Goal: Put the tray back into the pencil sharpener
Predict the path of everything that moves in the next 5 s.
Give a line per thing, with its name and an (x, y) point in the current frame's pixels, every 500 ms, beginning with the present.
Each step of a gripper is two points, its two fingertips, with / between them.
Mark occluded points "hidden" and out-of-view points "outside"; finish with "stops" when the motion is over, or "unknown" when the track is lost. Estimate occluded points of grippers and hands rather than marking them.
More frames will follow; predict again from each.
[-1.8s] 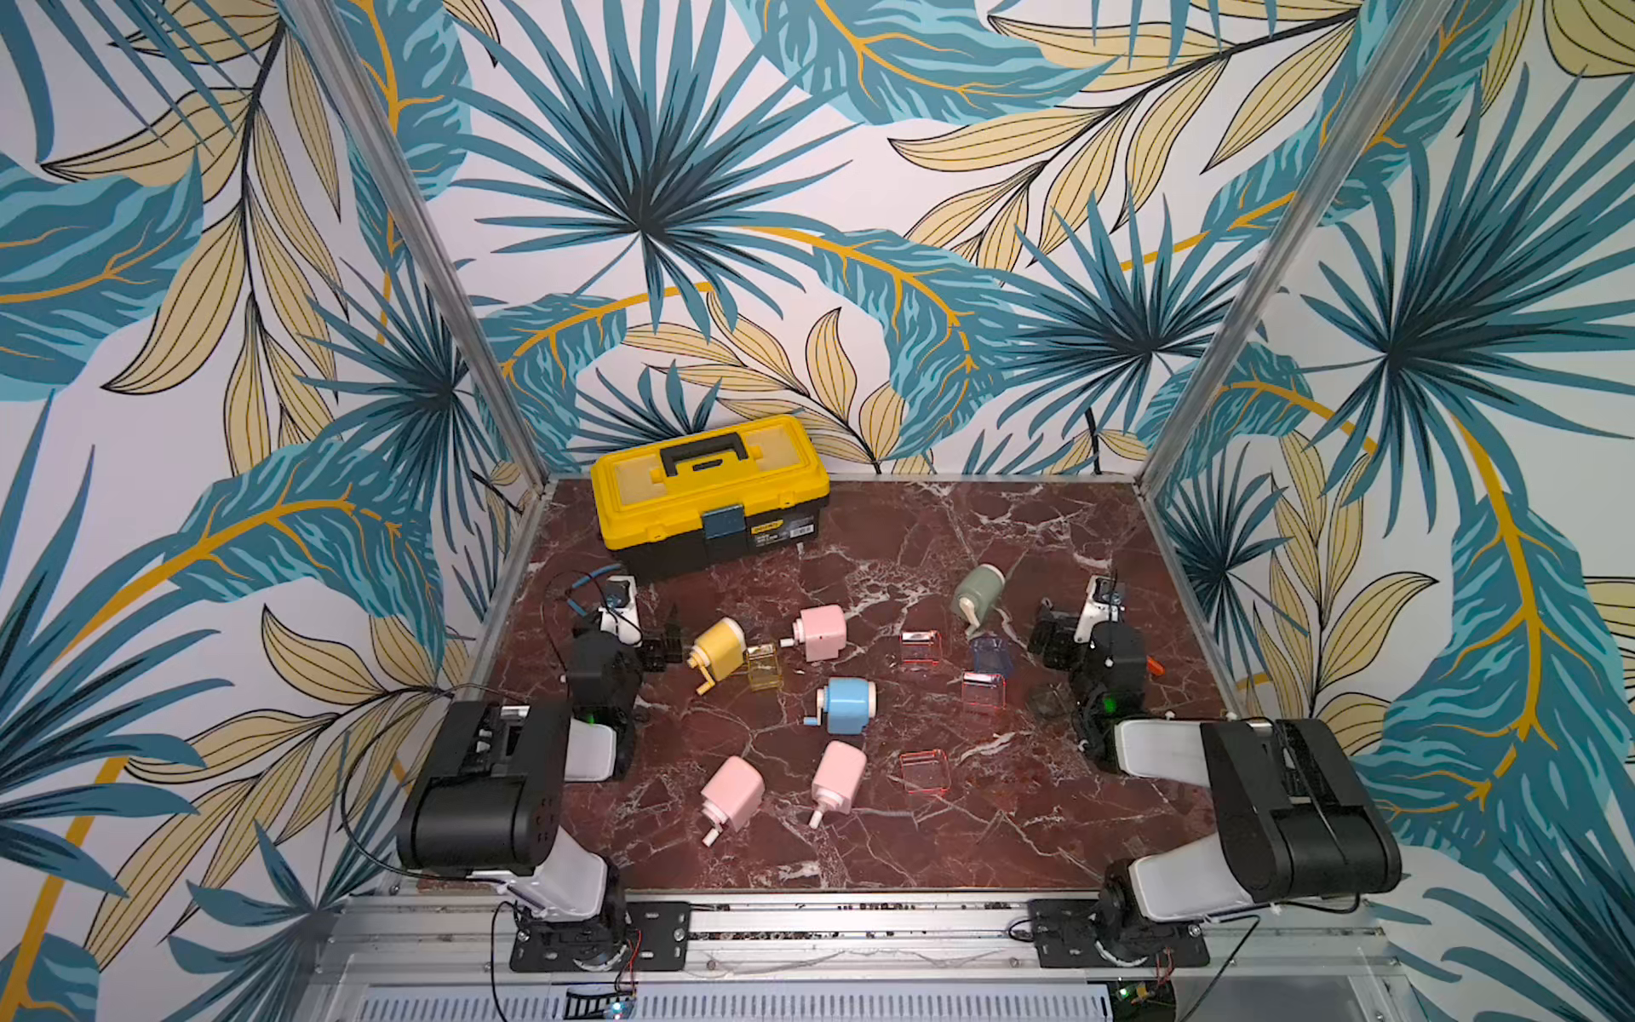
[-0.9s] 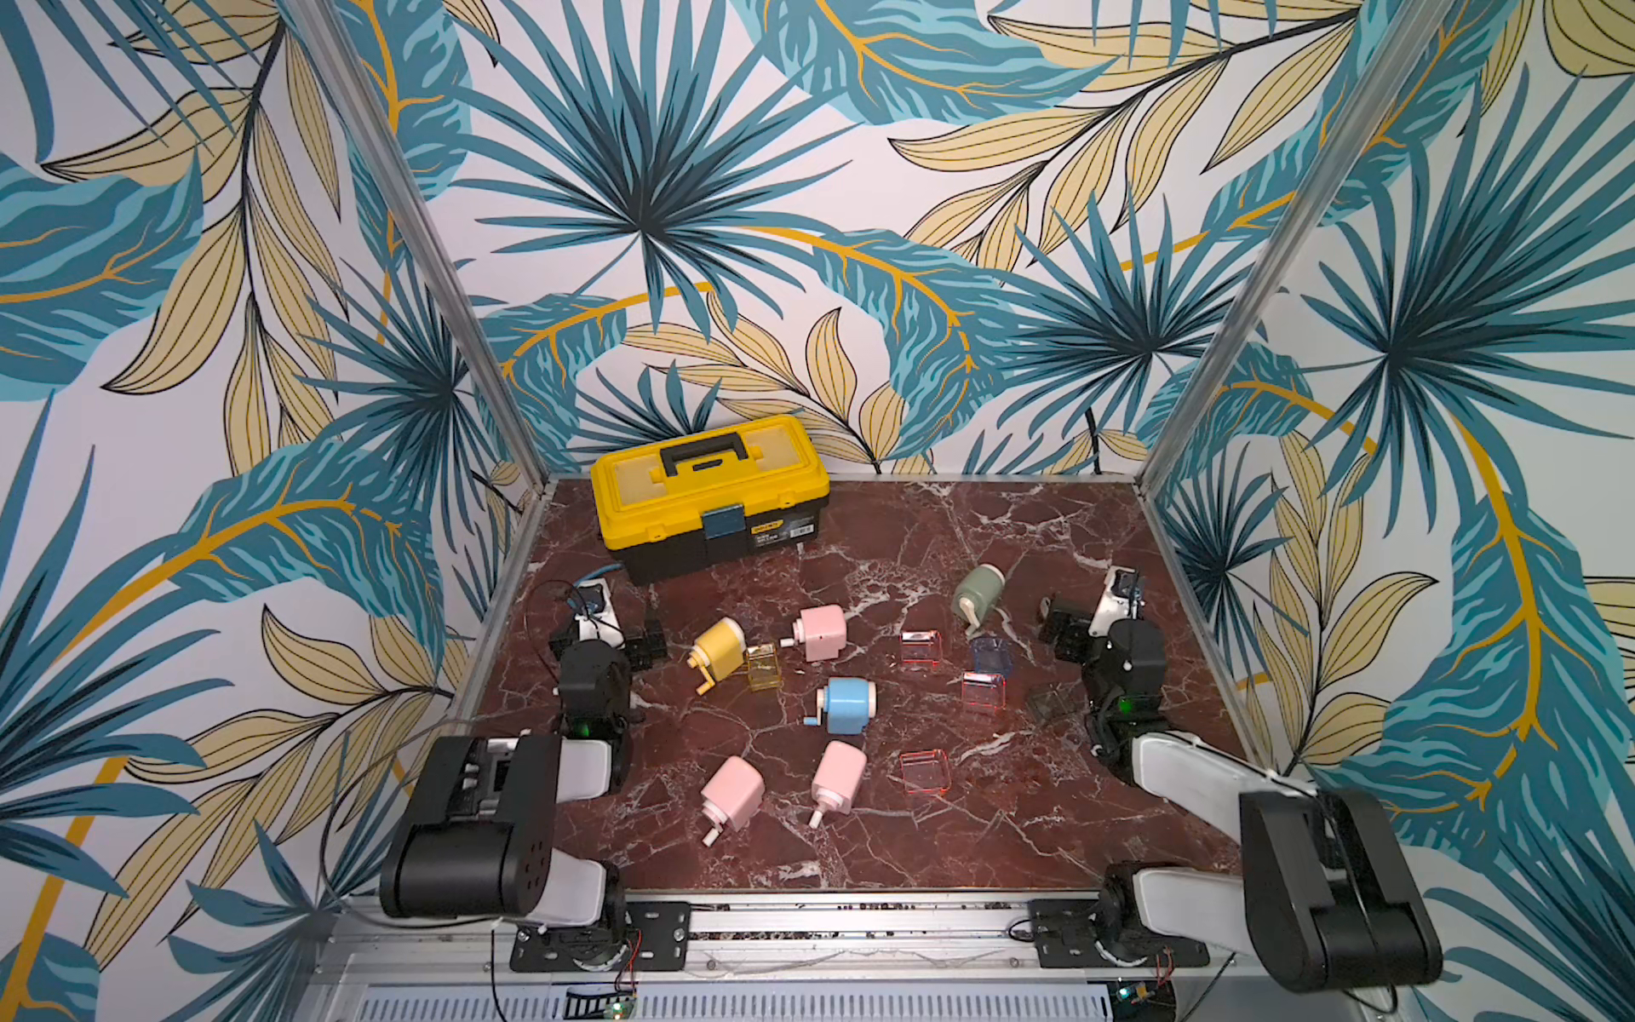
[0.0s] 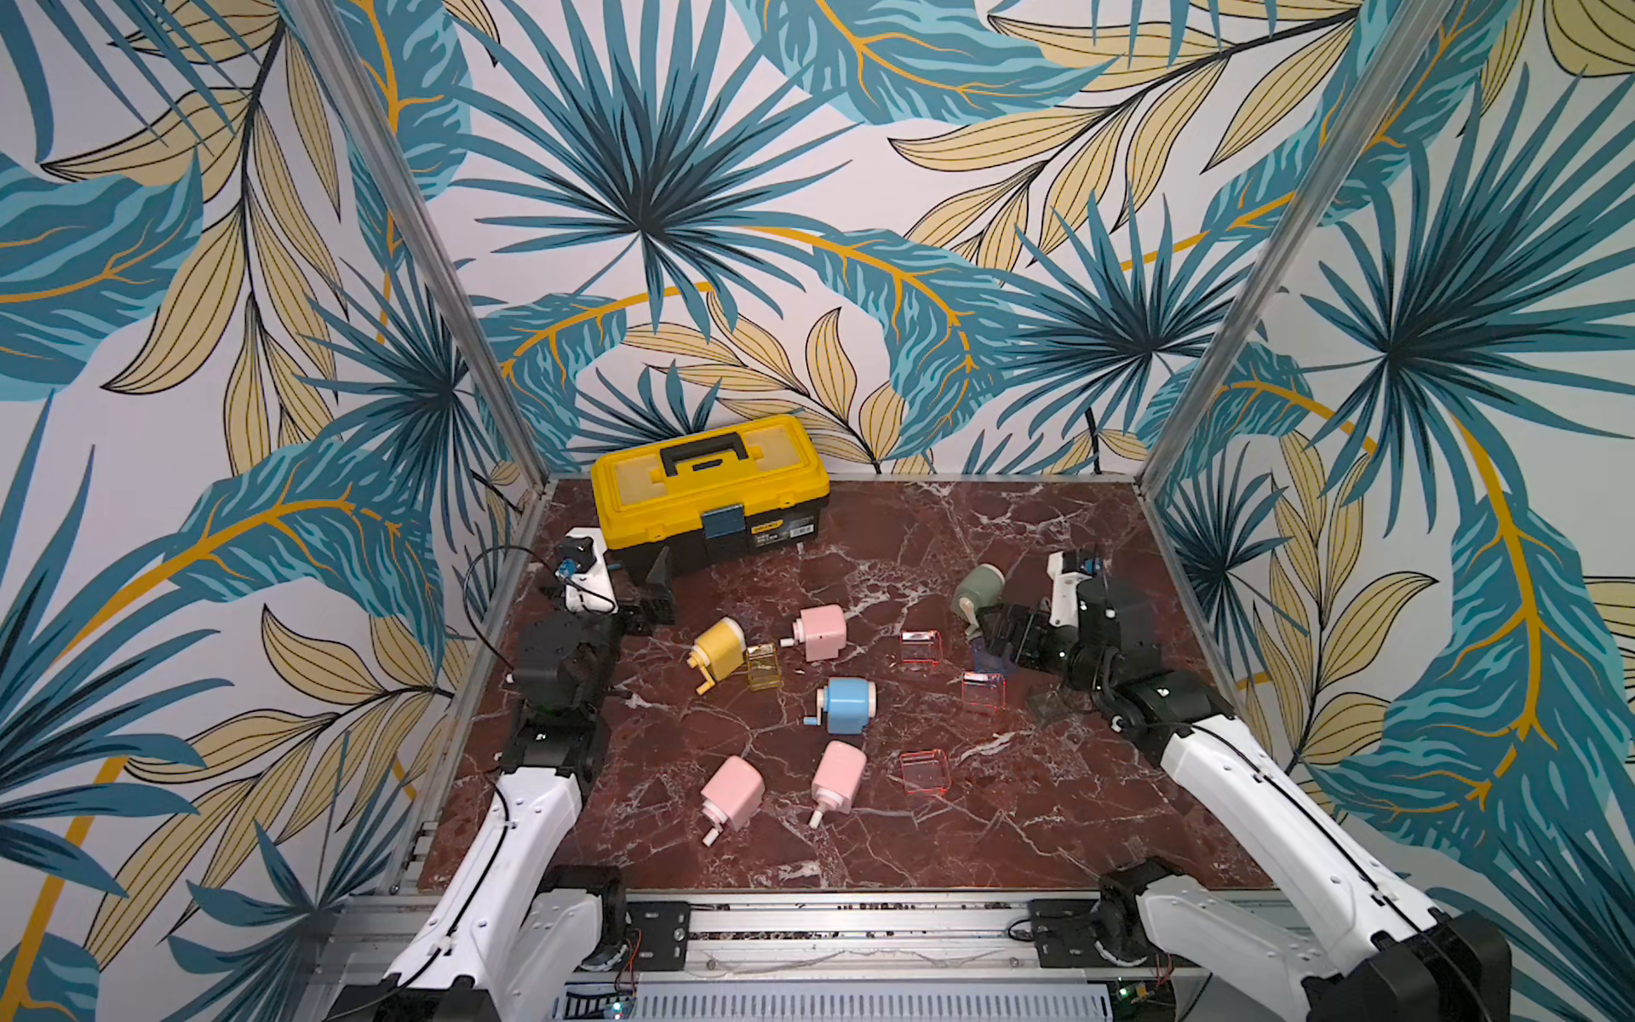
yellow pencil sharpener: (718, 652) (718, 652) (718, 652) (718, 652) (716, 653) (715, 654) (715, 654) (715, 654) (701, 670) (685, 687) (685, 687)
clear yellow tray: (764, 667) (764, 667) (764, 667) (764, 667) (764, 667) (764, 667) (764, 667) (764, 667) (780, 649) (800, 644) (897, 708)
robot's left gripper: (592, 549)/(665, 552) (611, 586)/(681, 603) (587, 619)/(661, 624) (578, 629)/(652, 627) (580, 628)/(654, 630) (586, 629)/(659, 632) (587, 625)/(660, 629) (589, 624)/(661, 629) (631, 599)/(693, 626) (658, 614)/(712, 644) (657, 619)/(711, 653)
robot's right gripper: (981, 613)/(1033, 626) (846, 644)/(898, 628) (748, 666)/(796, 649) (747, 654)/(781, 647) (762, 660)/(786, 656) (766, 659)/(783, 656) (770, 657)/(777, 656) (772, 656)/(773, 655) (782, 631)/(783, 631) (814, 629)/(815, 628) (893, 685)/(894, 683)

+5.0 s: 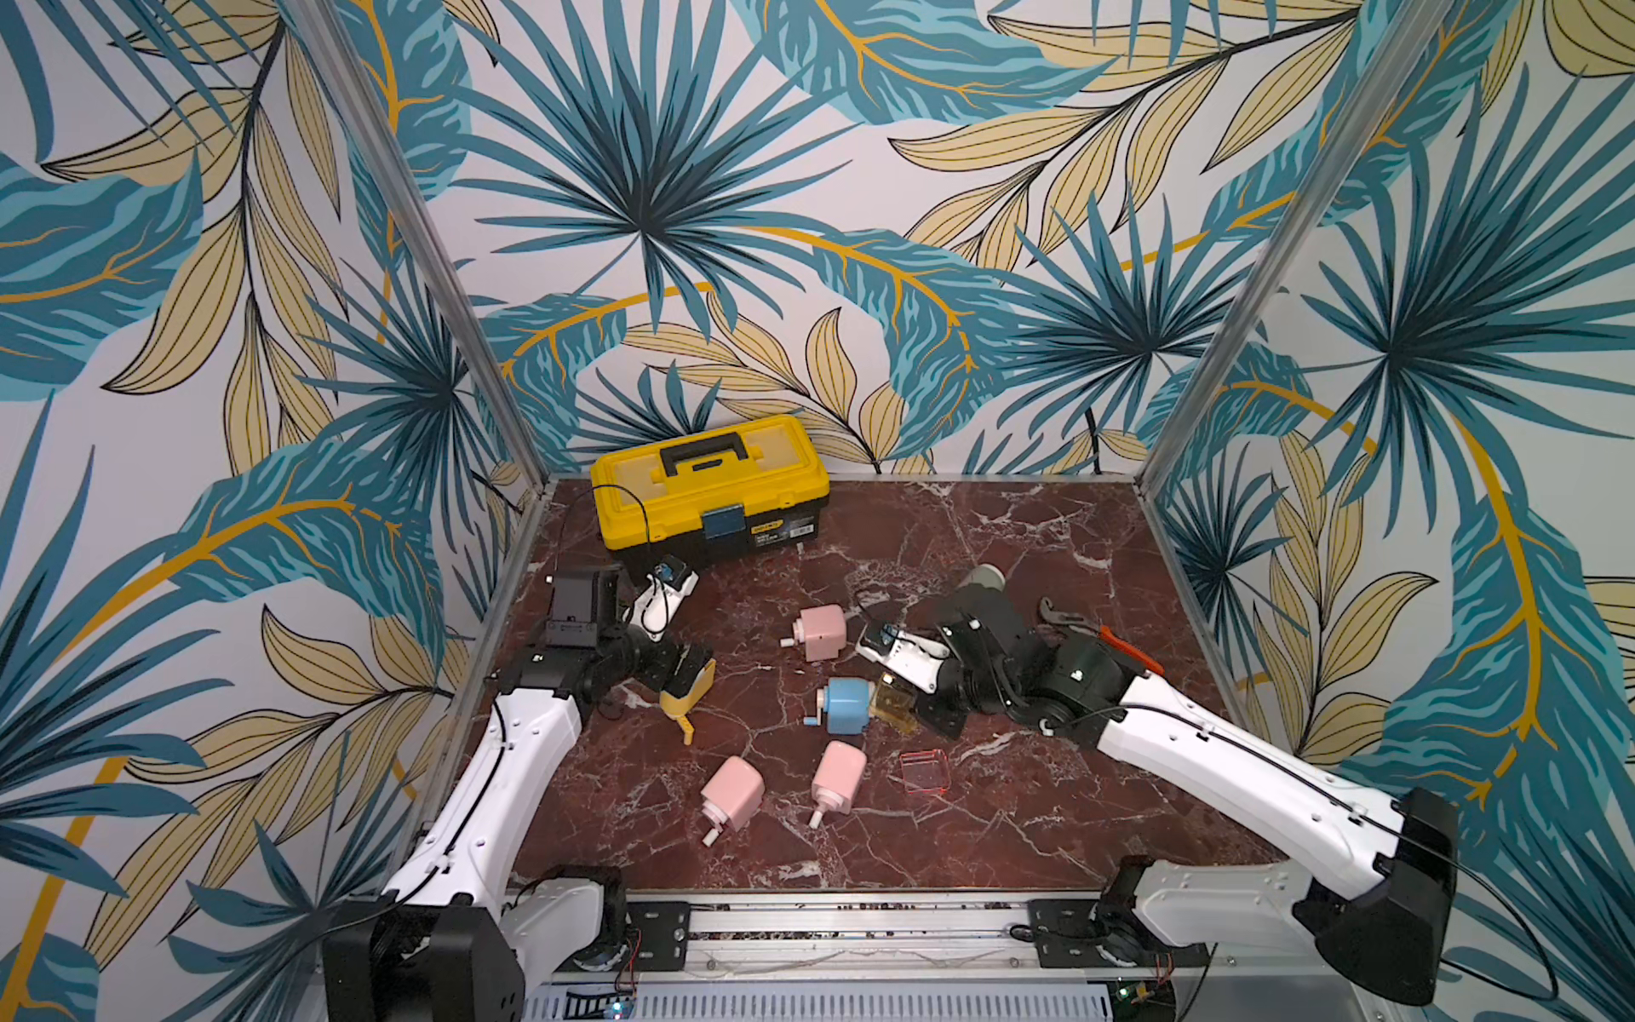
yellow pencil sharpener: (685, 687) (685, 687) (685, 686) (685, 684) (685, 682) (685, 682) (685, 682) (685, 680) (720, 673) (759, 664) (766, 665)
clear yellow tray: (897, 708) (938, 838) (925, 823) stops
robot's left gripper: (657, 619)/(711, 653) (659, 626)/(711, 666) (652, 634)/(705, 675) (648, 643)/(700, 685) (648, 666)/(697, 708) (651, 675)/(698, 712) (664, 672)/(706, 703) (671, 678)/(697, 697) (678, 646)/(700, 669) (746, 654)/(760, 687) (759, 656)/(771, 690)
robot's right gripper: (893, 685)/(894, 683) (924, 825)/(923, 824) (906, 810)/(906, 809) (907, 813)/(900, 790) (899, 781)/(895, 742) (915, 740)/(928, 700) (914, 729)/(931, 690) (914, 727)/(929, 691) (898, 682)/(917, 668) (804, 651)/(829, 650) (797, 641)/(823, 648)

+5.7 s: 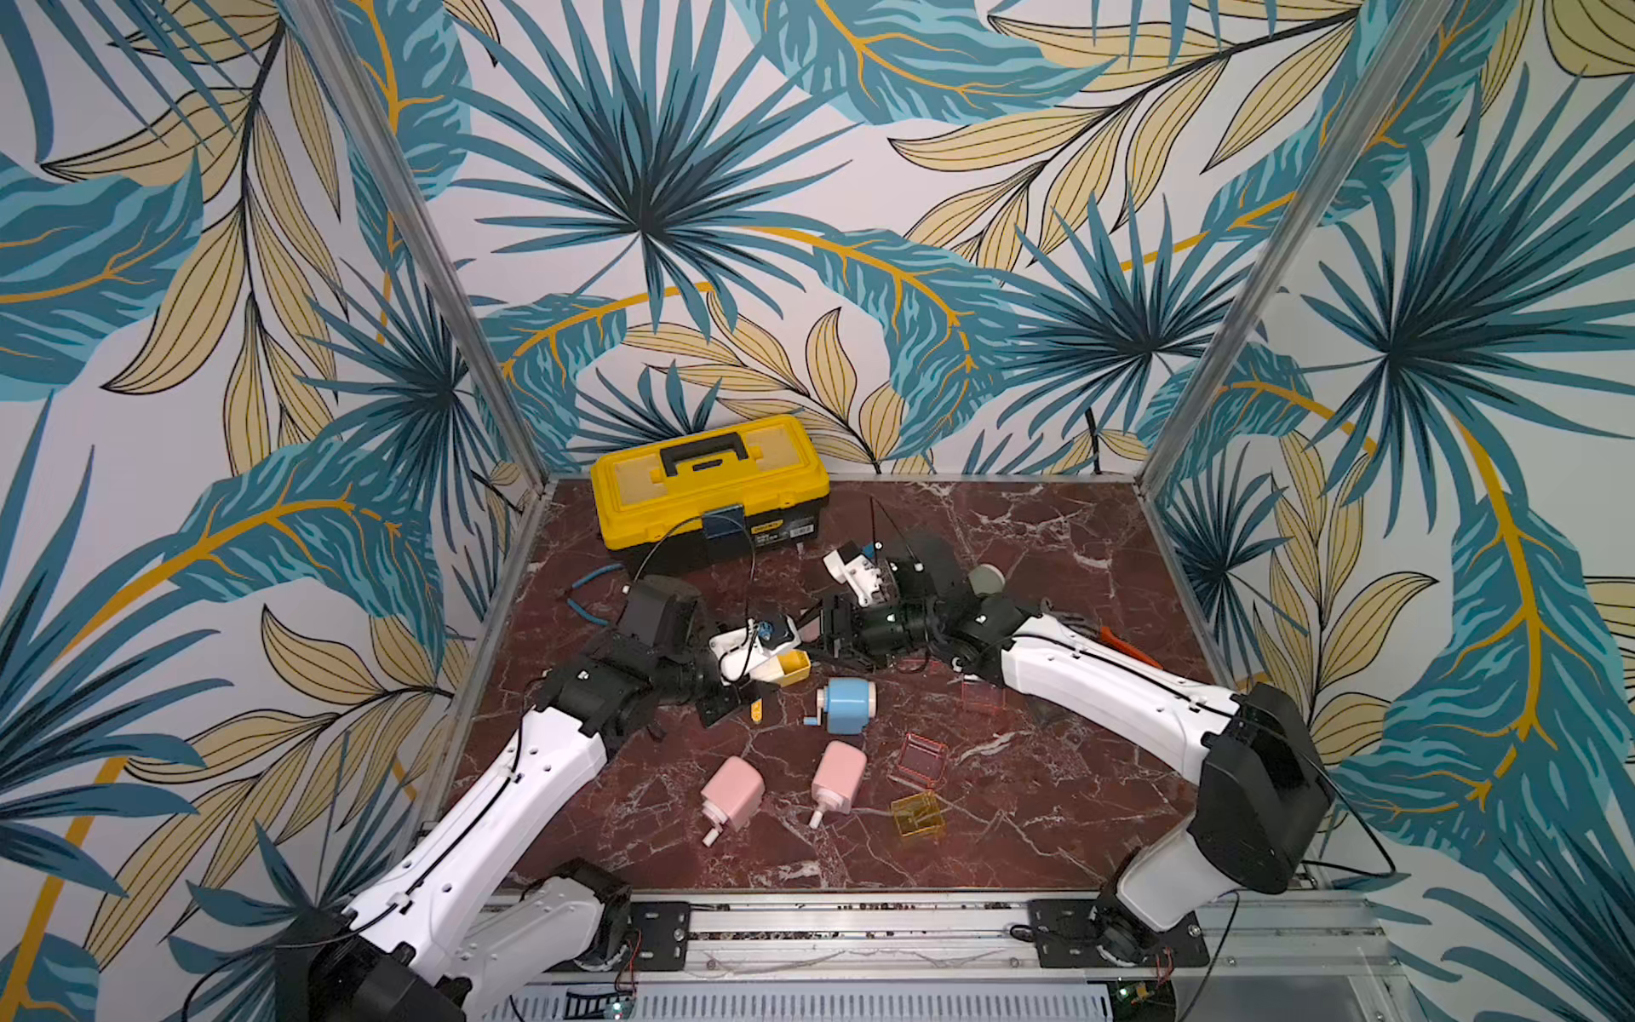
yellow pencil sharpener: (777, 667) (782, 667) (788, 662) (791, 650) (787, 642) (781, 633) (779, 627) (781, 626) (784, 631) (817, 639) (861, 690)
robot's left gripper: (765, 654)/(778, 687) (771, 655)/(783, 689) (776, 648)/(788, 684) (782, 636)/(796, 671) (773, 615)/(802, 678) (760, 608)/(797, 668) (768, 603)/(795, 647) (780, 606)/(799, 638) (780, 617)/(799, 646) (812, 623)/(832, 652) (856, 678)/(875, 714)
robot's right gripper: (779, 639)/(802, 651) (796, 638)/(816, 656) (792, 641)/(804, 658) (793, 638)/(799, 653) (791, 632)/(794, 648) (792, 620)/(792, 639) (793, 613)/(791, 633) (791, 611)/(789, 632) (878, 568)/(893, 595) (960, 659)/(1004, 679) (970, 703)/(1017, 715)

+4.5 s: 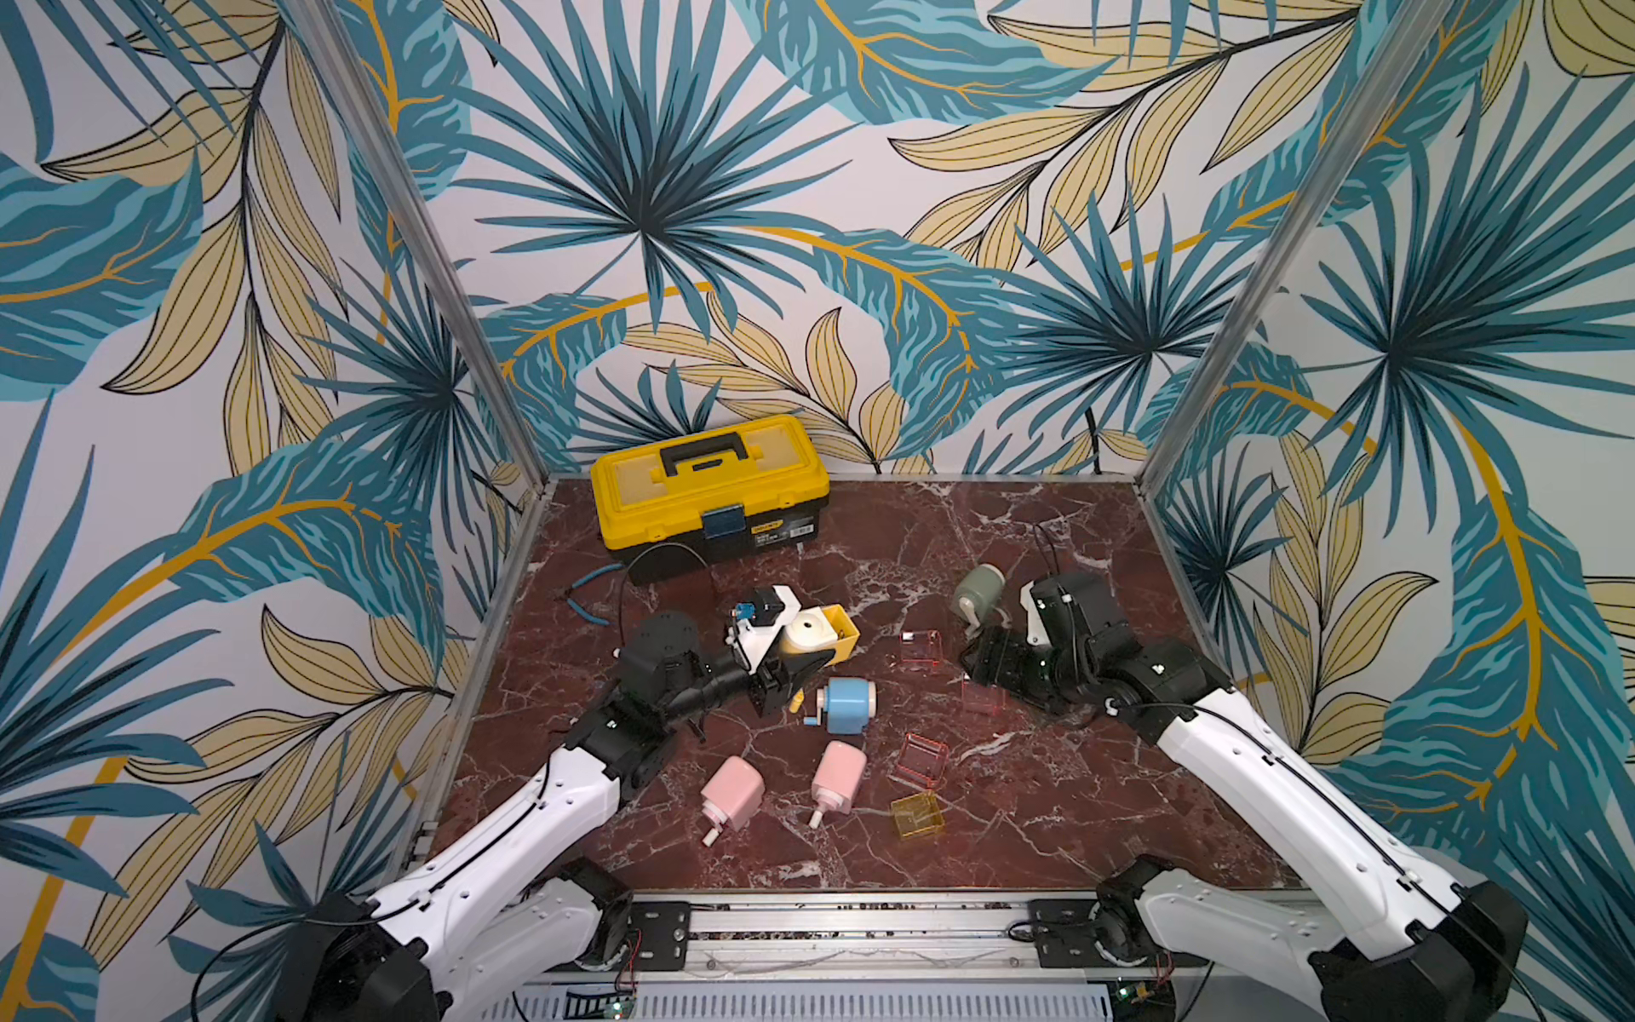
yellow pencil sharpener: (817, 639) (861, 690) (869, 838) (868, 848) (866, 838) (869, 833) (869, 833) (878, 838) (885, 844) stops
robot's left gripper: (812, 623)/(832, 652) (856, 678)/(875, 714) (872, 808)/(884, 849) (870, 831)/(883, 868) (866, 818)/(880, 853) (867, 812)/(881, 847) (865, 812)/(879, 847) (875, 819)/(889, 855) (883, 816)/(904, 873) (879, 829)/(895, 871) (881, 834)/(894, 870)
robot's right gripper: (960, 659)/(1004, 679) (970, 703)/(1017, 715) (973, 756)/(1017, 767) (942, 790)/(974, 802) (921, 785)/(945, 794) (925, 796)/(944, 804) (918, 800)/(933, 807) (925, 801)/(941, 808) (933, 804)/(952, 812) (933, 817)/(950, 821) (932, 827)/(945, 830)

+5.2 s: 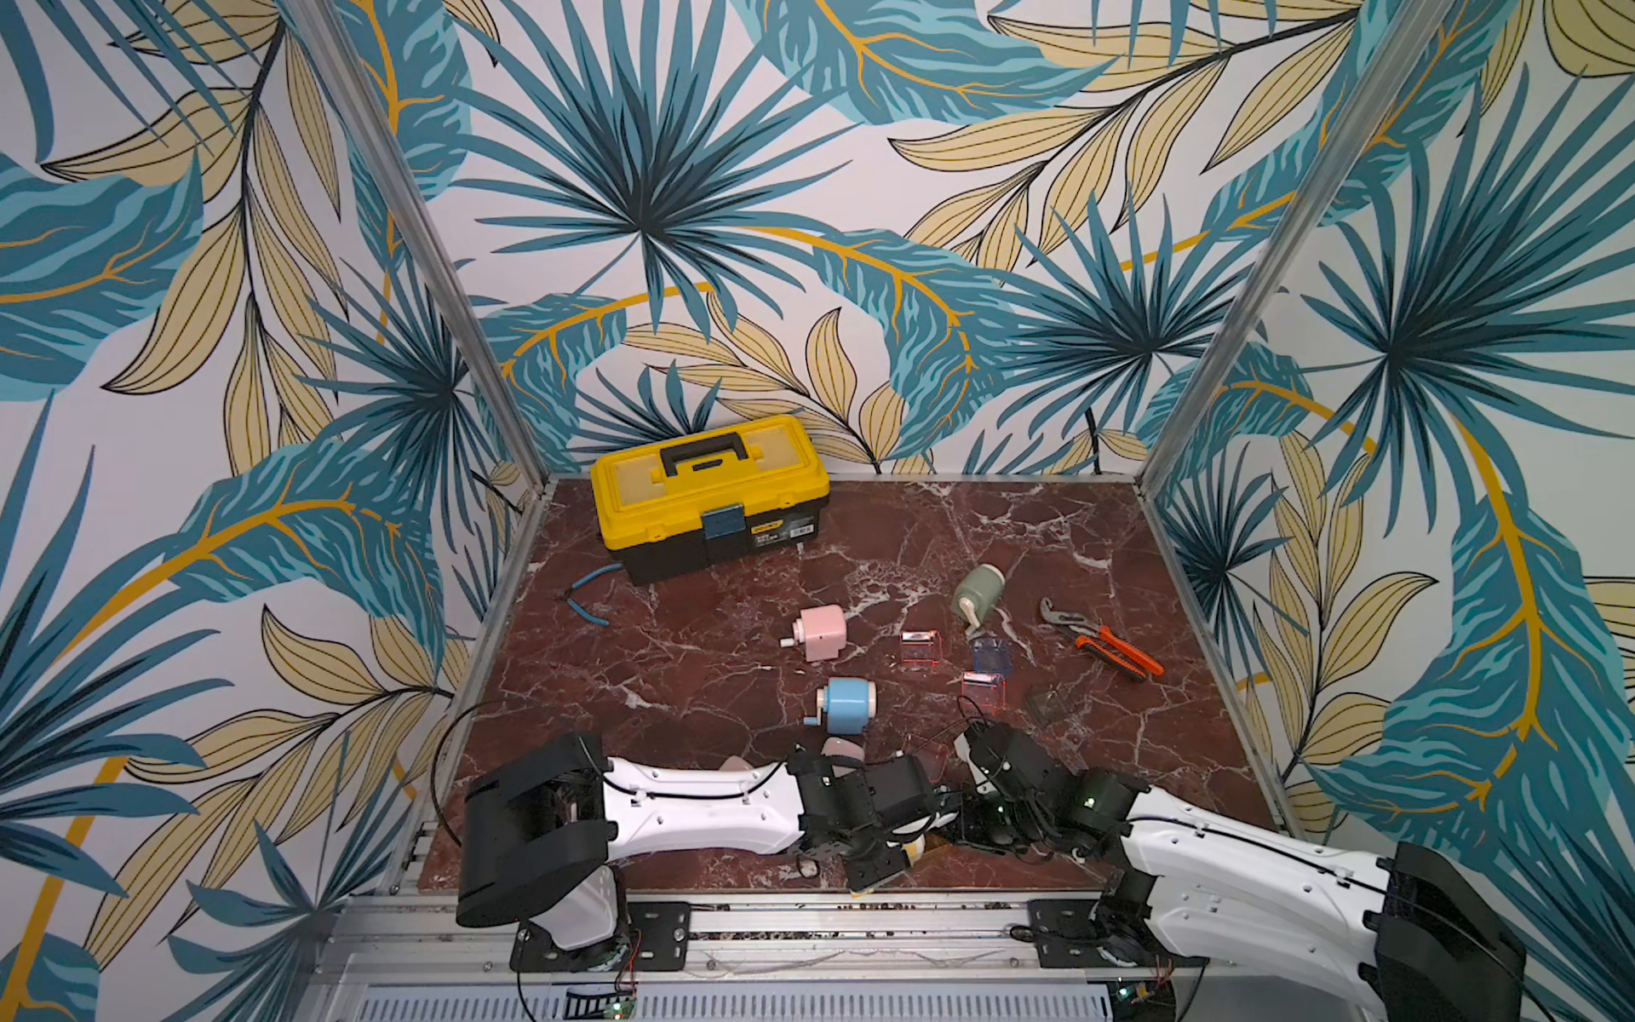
yellow pencil sharpener: (892, 846) (892, 846) (894, 846) (894, 846) (895, 846) (899, 839) (871, 748) (769, 636) (696, 651) stops
robot's left gripper: (881, 834)/(895, 870) (883, 833)/(897, 870) (886, 834)/(899, 871) (887, 834)/(900, 871) (889, 832)/(903, 868) (889, 831)/(905, 866) (888, 756)/(913, 786) (741, 611)/(775, 615) (680, 665)/(711, 663) (681, 648)/(711, 647) (684, 640)/(719, 636)
robot's right gripper: (930, 829)/(942, 831) (929, 818)/(947, 823) (955, 821)/(968, 825) (921, 832)/(931, 836) (921, 831)/(937, 837) (995, 812)/(1014, 822) (1019, 757)/(1040, 767) (1009, 740)/(1033, 749) (998, 735)/(1022, 744) stops

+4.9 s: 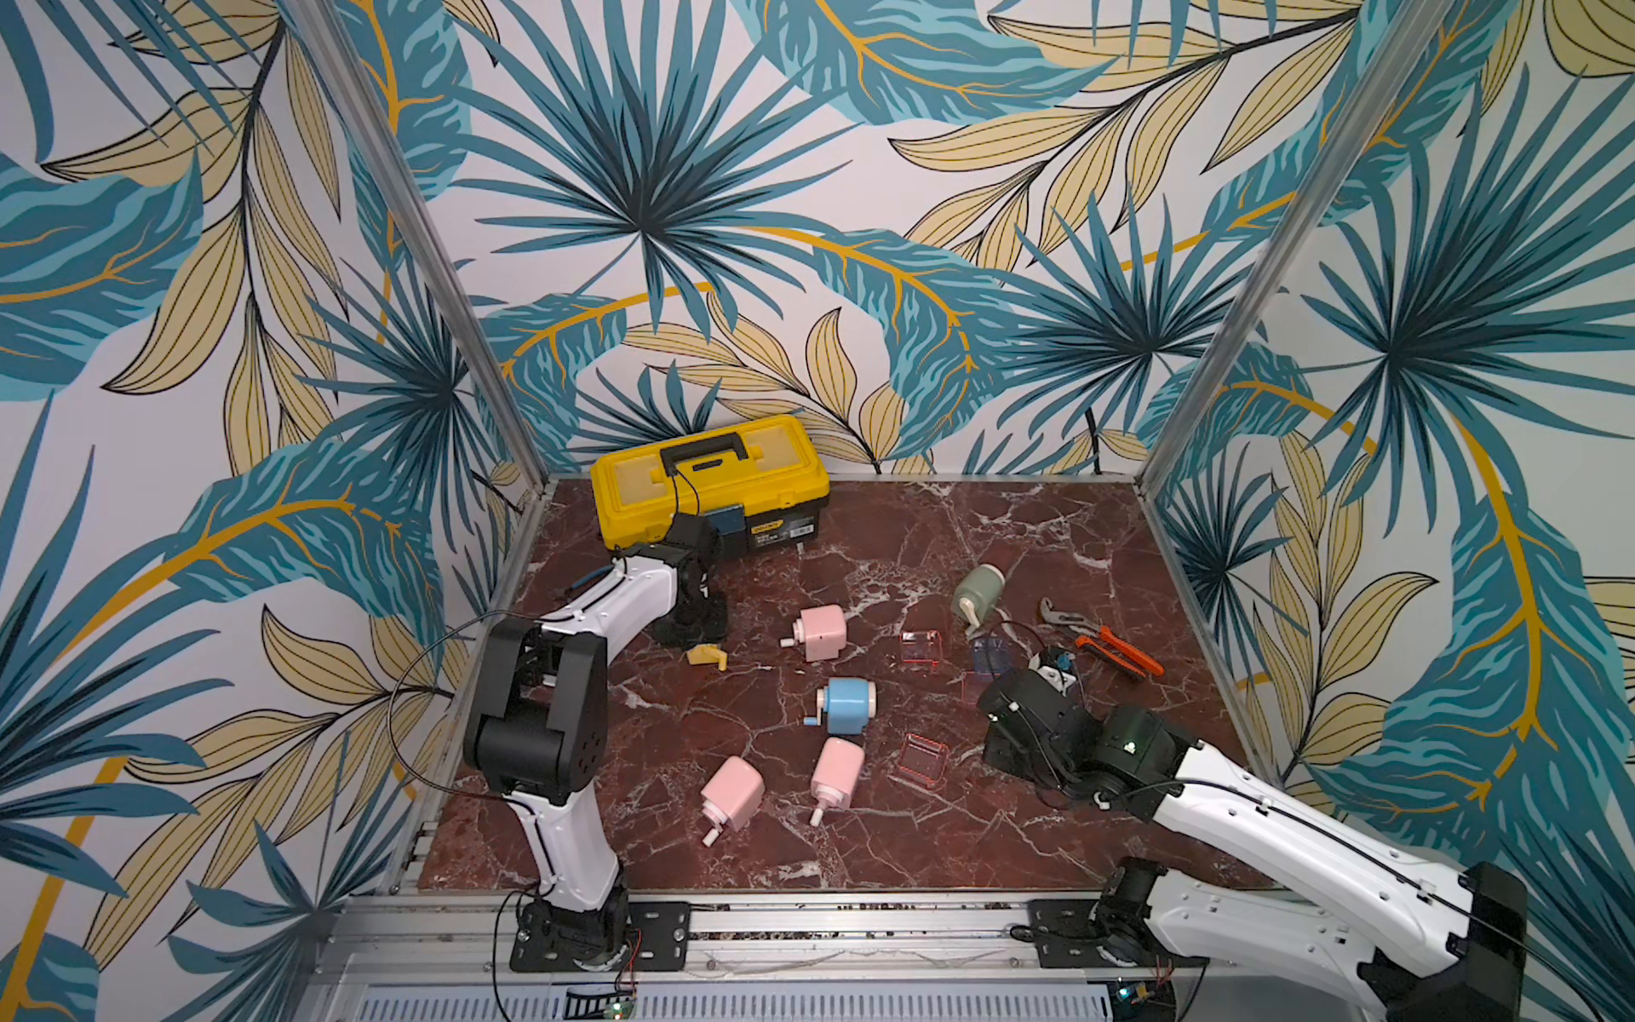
yellow pencil sharpener: (703, 641) (703, 667) (703, 677) hidden (715, 680) hidden hidden (690, 641) (674, 658) (675, 675) (680, 675)
robot's left gripper: (687, 640)/(716, 637) (674, 641)/(726, 636) (666, 638)/(723, 632) (669, 698)/(731, 689) (686, 676)/(731, 668) (685, 680)/(717, 672) (678, 663)/(709, 656) (667, 626)/(700, 622) (657, 653)/(691, 651) (665, 669)/(696, 670) (670, 671)/(700, 672)

